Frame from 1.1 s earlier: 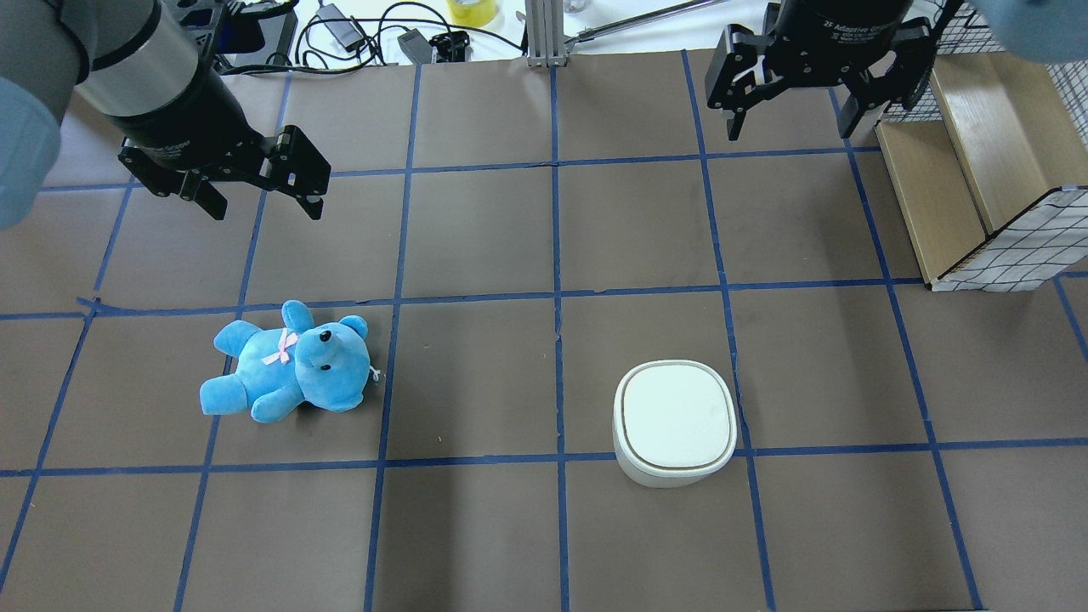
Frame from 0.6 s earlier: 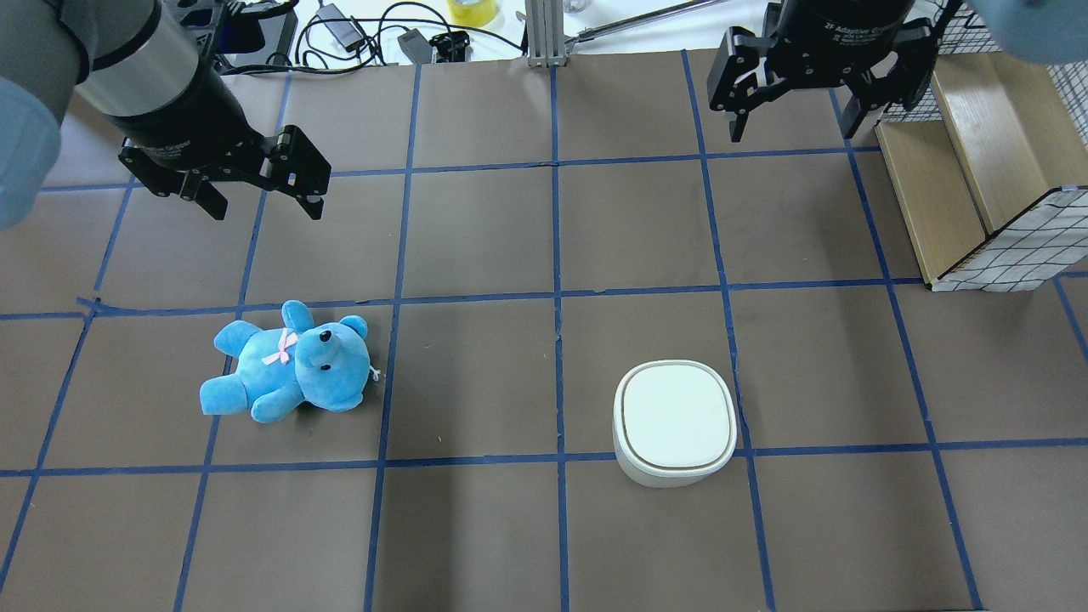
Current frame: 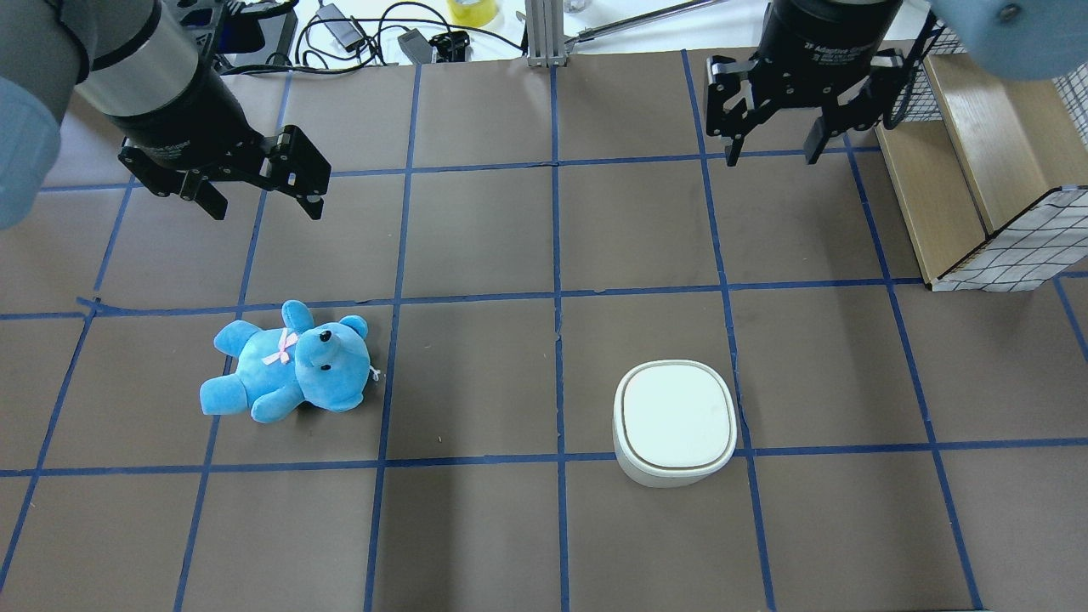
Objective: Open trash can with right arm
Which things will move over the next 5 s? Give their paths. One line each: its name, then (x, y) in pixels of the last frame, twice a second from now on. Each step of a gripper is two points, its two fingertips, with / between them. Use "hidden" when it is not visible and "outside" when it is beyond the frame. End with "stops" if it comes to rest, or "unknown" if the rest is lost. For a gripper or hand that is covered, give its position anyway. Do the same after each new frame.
robot's right gripper: (727, 162)/(805, 161) (695, 268)/(696, 268) (694, 352)/(695, 352) (704, 402)/(704, 402) (706, 411)/(706, 411) (705, 406)/(705, 406) (688, 344)/(727, 339) (703, 214)/(800, 210) (730, 169)/(832, 169) (732, 153)/(833, 151) (733, 150)/(834, 148)

